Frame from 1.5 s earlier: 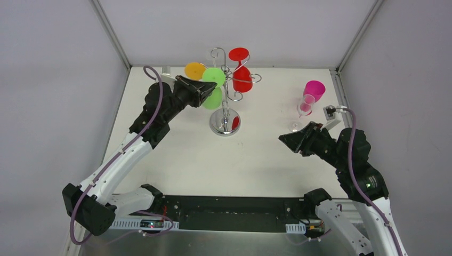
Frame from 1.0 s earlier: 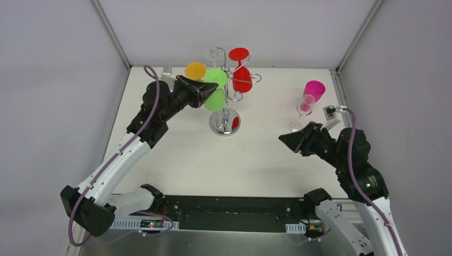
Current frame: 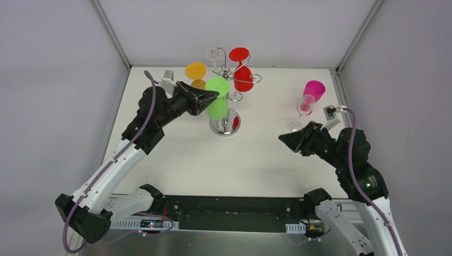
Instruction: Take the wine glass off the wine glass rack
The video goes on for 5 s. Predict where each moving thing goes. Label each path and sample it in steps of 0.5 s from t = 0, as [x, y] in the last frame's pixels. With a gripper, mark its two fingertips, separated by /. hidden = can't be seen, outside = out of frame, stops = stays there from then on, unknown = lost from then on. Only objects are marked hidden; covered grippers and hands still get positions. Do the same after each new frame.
green wine glass: [218, 100] [219, 110] [220, 120] [220, 133] [219, 146] [218, 152] [220, 154] [221, 155] [220, 153] [221, 154] [226, 156]
robot's left gripper: [219, 93]/[219, 93] [219, 105]/[219, 105] [219, 120]/[219, 120] [214, 143]/[214, 143] [213, 160]/[213, 160] [216, 171]/[216, 171] [218, 174]/[218, 174] [218, 177]/[218, 177] [217, 176]/[217, 176] [215, 172]/[217, 179] [208, 162]/[215, 178]
robot's right gripper: [280, 136]/[285, 136] [278, 135]/[283, 136] [270, 136]/[273, 138] [250, 143]/[253, 146] [235, 146]/[239, 151] [226, 151]/[229, 157] [222, 158]/[225, 165] [216, 163]/[219, 169] [213, 167]/[214, 169] [212, 167]/[213, 168] [216, 170]/[217, 171]

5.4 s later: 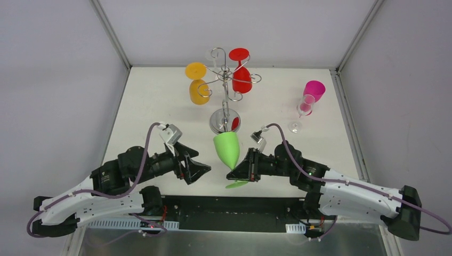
green wine glass: [230, 158] [236, 162] [239, 168] [237, 171] [234, 173] [231, 174] [229, 174] [227, 174] [225, 171] [216, 157] [197, 140]
robot's left gripper: [199, 152]/[211, 166] [193, 150]/[207, 158] [195, 153]/[208, 156] [199, 157]/[210, 158] [203, 163]/[214, 165] [207, 166]/[213, 167] [210, 168]/[211, 168] [209, 168]/[209, 168] [208, 167]/[208, 167] [200, 155]/[200, 155] [183, 140]/[183, 140]
robot's right gripper: [227, 176]/[227, 176] [238, 181]/[238, 180] [245, 185]/[246, 184] [248, 184]/[248, 182] [244, 180]/[244, 178] [243, 180]/[243, 179] [241, 181]/[241, 179] [240, 183]/[240, 175] [247, 180]/[249, 163] [248, 177]/[252, 161] [250, 176]/[255, 159]

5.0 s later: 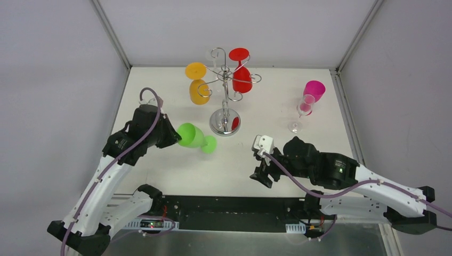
green wine glass: [195, 138] [186, 125] [177, 112] [170, 99] [170, 96] stops
robot's left gripper: [180, 137]/[180, 137] [166, 116]/[167, 116] [158, 104]/[159, 104] [157, 94]/[157, 94] [159, 91]/[159, 91] [160, 90]/[160, 90] [161, 90]/[161, 90] [160, 92]/[162, 91] [159, 93]/[164, 92] [154, 86]/[164, 83] [155, 81]/[166, 76]
robot's right gripper: [251, 175]/[256, 159] [253, 166]/[265, 150] [259, 163]/[273, 152] [261, 167]/[275, 157] [260, 169]/[274, 159] [259, 169]/[273, 159] stops

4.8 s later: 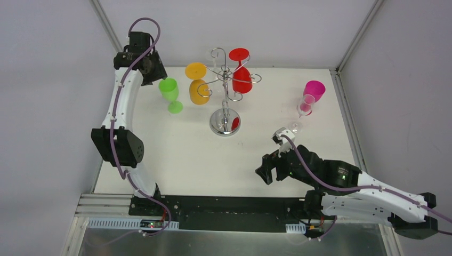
robot's left gripper: [153, 81]/[164, 77] [157, 82]/[169, 75] [167, 84]/[178, 75] [178, 81]/[185, 71] [182, 76]/[186, 67] [188, 73]/[191, 66] [190, 71]/[191, 68] [190, 69]/[191, 66] [190, 69]/[191, 67] [193, 68]/[194, 66] [195, 69]/[196, 67]

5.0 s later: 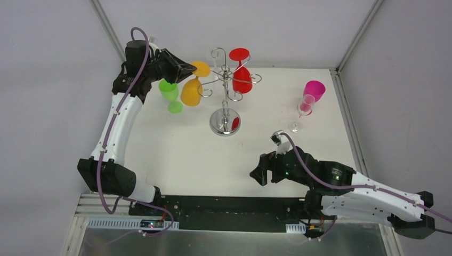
orange wine glass: [194, 85] [196, 83] [195, 80] [191, 79] [191, 76] [196, 75] [200, 77] [202, 80] [201, 85] [193, 94] [190, 108]
robot's left gripper: [196, 69]/[197, 67] [196, 68]/[196, 68] [196, 66]/[196, 66] [191, 64]/[191, 64] [189, 62]/[189, 62] [193, 59]/[193, 59] [199, 61]/[199, 61] [200, 67]/[200, 67] [197, 71]/[197, 71] [191, 84]/[191, 84] [188, 101]/[188, 101]

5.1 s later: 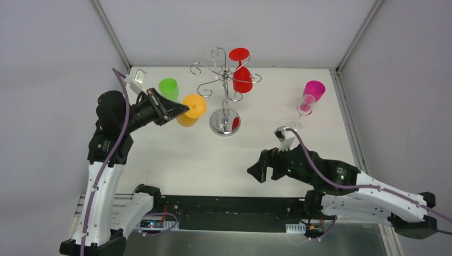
orange wine glass: [190, 112] [206, 138] [217, 153] [222, 158] [227, 159] [231, 157] [232, 155] [232, 154] [231, 154] [240, 158] [251, 161]
robot's left gripper: [189, 106]/[189, 106] [204, 138]/[204, 138] [217, 158]/[217, 158] [224, 168]/[224, 168] [228, 175]/[228, 175] [231, 178]/[231, 178] [232, 176]/[232, 176] [232, 175]/[232, 175] [226, 172]/[229, 182] [220, 168]/[227, 184] [208, 156]/[218, 172]
robot's right gripper: [248, 169]/[264, 162] [244, 168]/[260, 162] [243, 162]/[259, 160] [243, 150]/[254, 157] [231, 159]/[240, 167] [227, 164]/[232, 171] [226, 167]/[229, 170] [227, 170]/[227, 170] [227, 170]/[227, 170] [239, 177]/[239, 178] [254, 180]/[254, 180]

